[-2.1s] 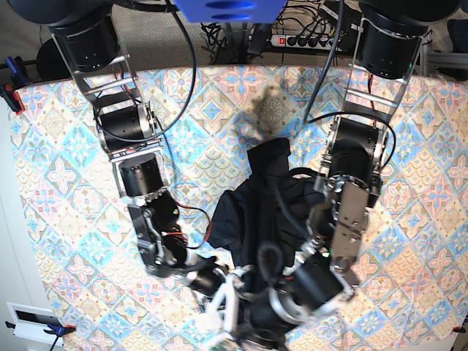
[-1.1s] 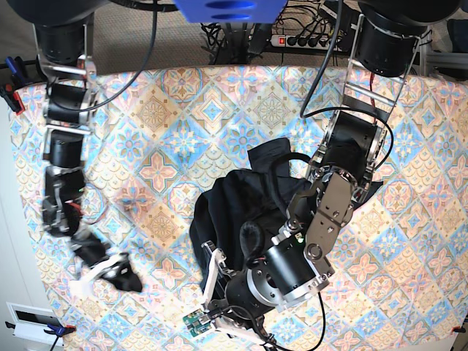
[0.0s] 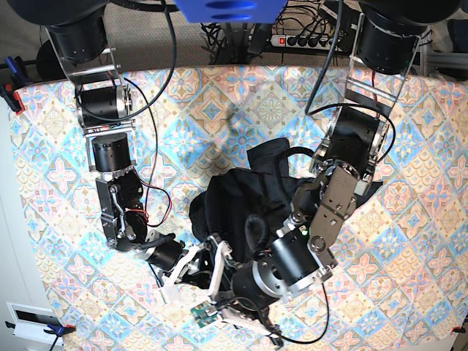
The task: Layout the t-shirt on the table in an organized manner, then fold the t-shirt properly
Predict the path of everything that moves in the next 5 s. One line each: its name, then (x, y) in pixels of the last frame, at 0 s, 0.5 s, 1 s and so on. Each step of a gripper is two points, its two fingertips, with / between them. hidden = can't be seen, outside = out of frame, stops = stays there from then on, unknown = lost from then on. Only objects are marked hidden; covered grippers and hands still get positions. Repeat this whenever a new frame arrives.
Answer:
black t-shirt: (271, 218) (271, 218) (273, 216) (273, 216) (274, 214) (274, 214) (275, 212) stops
robot's left gripper: (205, 312)/(203, 309) (205, 311)/(204, 309) (205, 311)/(204, 309) (206, 309)/(204, 306) (218, 304)/(216, 302) (224, 298)/(222, 295) (223, 292)/(222, 290) (223, 284)/(221, 282) (225, 285)/(223, 282) (225, 286)/(223, 283) (226, 292)/(224, 289)
robot's right gripper: (226, 274)/(214, 279) (244, 259)/(233, 264) (245, 226)/(236, 231) (240, 219)/(238, 220) (180, 266)/(180, 266) (184, 251)/(178, 250) (253, 274)/(244, 277) (271, 270)/(260, 273) (278, 242)/(266, 248) (261, 214)/(250, 225) (269, 228)/(269, 228)

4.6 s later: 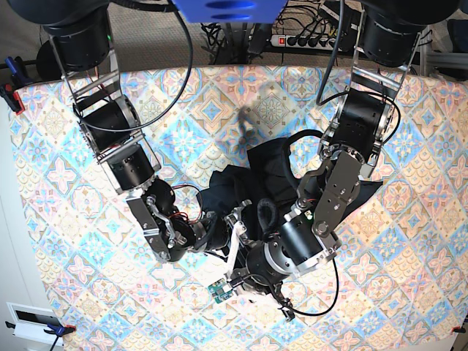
robot's left gripper: (225, 286)/(223, 283) (232, 305)/(230, 303) (170, 263)/(168, 260) (126, 231)/(125, 228) (219, 259)/(217, 257) (240, 228)/(239, 226) (239, 222)/(238, 220) (240, 225)/(238, 223) (248, 203)/(246, 202) (251, 198)/(249, 197) (250, 197)/(248, 196)
robot's right gripper: (261, 215)/(253, 223) (269, 239)/(269, 239) (136, 269)/(136, 269) (103, 239)/(103, 239) (93, 252)/(92, 252) (132, 227)/(128, 227) (174, 207)/(167, 212) (172, 233)/(165, 238) (169, 231)/(163, 235) (200, 222)/(193, 226) (197, 227)/(191, 231)

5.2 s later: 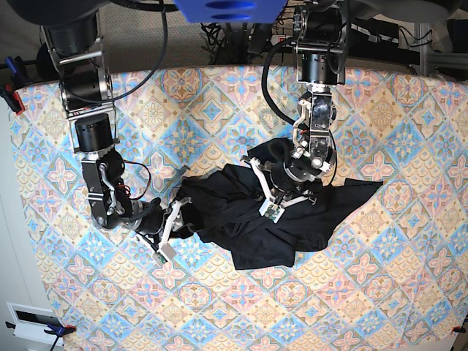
black t-shirt: (274, 210) (274, 210) (274, 210) (273, 211) (273, 211) (269, 219) (255, 253) (248, 273) (242, 285) (253, 266) (269, 242)
robot's left gripper: (250, 197)/(248, 196) (250, 197)/(248, 196) (250, 197)/(248, 196) (250, 197)/(248, 196) (250, 197)/(248, 196) (256, 235)/(254, 234) (265, 336)/(263, 335) outside outside outside outside
robot's right gripper: (199, 222)/(191, 228) (213, 214)/(204, 218) (212, 238)/(203, 243) (204, 224)/(195, 228) (200, 225)/(199, 225) (189, 255)/(189, 255) (169, 348)/(168, 348) outside outside outside outside

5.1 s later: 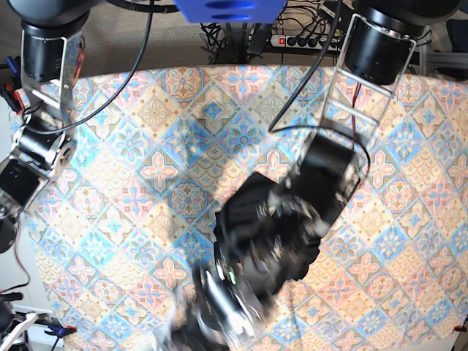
black t-shirt: (272, 238) (271, 233) (271, 232) (273, 229) (275, 227) stops
robot's left gripper: outside (190, 330)/(189, 327) (304, 244)/(303, 242) (315, 210)/(313, 209) (312, 194)/(310, 193) (306, 191)/(304, 190) (301, 186)/(299, 185) (300, 185)/(298, 184) (298, 183)/(296, 182) stops
robot's right gripper: outside (33, 342)/(33, 342) (76, 300)/(76, 300) (207, 235)/(204, 239) (246, 211)/(241, 223) (245, 219)/(241, 232) (255, 236)/(251, 250) (276, 222)/(273, 244) (269, 199)/(270, 221) (268, 213)/(270, 236) (241, 225)/(242, 247)

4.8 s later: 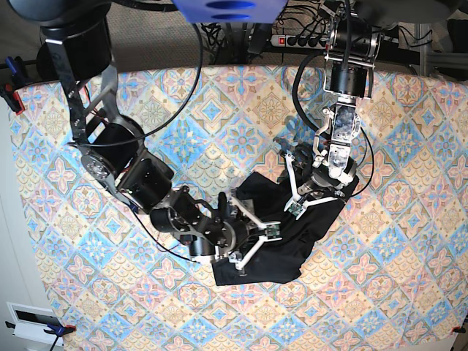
robot's right gripper: (252, 217)/(253, 240) (236, 229)/(237, 252) (240, 232)/(244, 255) (260, 211)/(262, 235) (237, 216)/(239, 240) (224, 211)/(229, 234) (221, 192)/(228, 215) (216, 206)/(220, 230) (214, 206)/(218, 231) (243, 204)/(248, 229) (248, 204)/(253, 229)

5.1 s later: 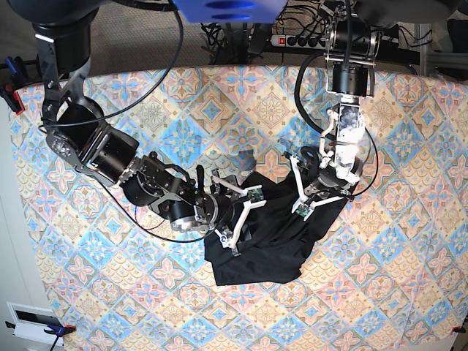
black t-shirt: (276, 226) (276, 226) (276, 226) (276, 226) (276, 226) (276, 226) (276, 226) (276, 232) (276, 237) (282, 242) (288, 239)
robot's left gripper: (304, 184)/(303, 183) (304, 184)/(303, 183) (304, 183)/(302, 181) (304, 182)/(302, 181) (303, 182)/(302, 181) (304, 182)/(302, 181) (304, 182)/(302, 181) (310, 185)/(308, 184) (347, 264)/(345, 264) (367, 329)/(364, 328) (385, 346)/(382, 345)
robot's right gripper: (244, 204)/(249, 229) (223, 201)/(230, 224) (223, 203)/(229, 226) (222, 219)/(226, 243) (239, 216)/(243, 240) (238, 199)/(243, 223) (245, 209)/(245, 211) (259, 234)/(259, 235) (244, 290)/(244, 291) outside outside

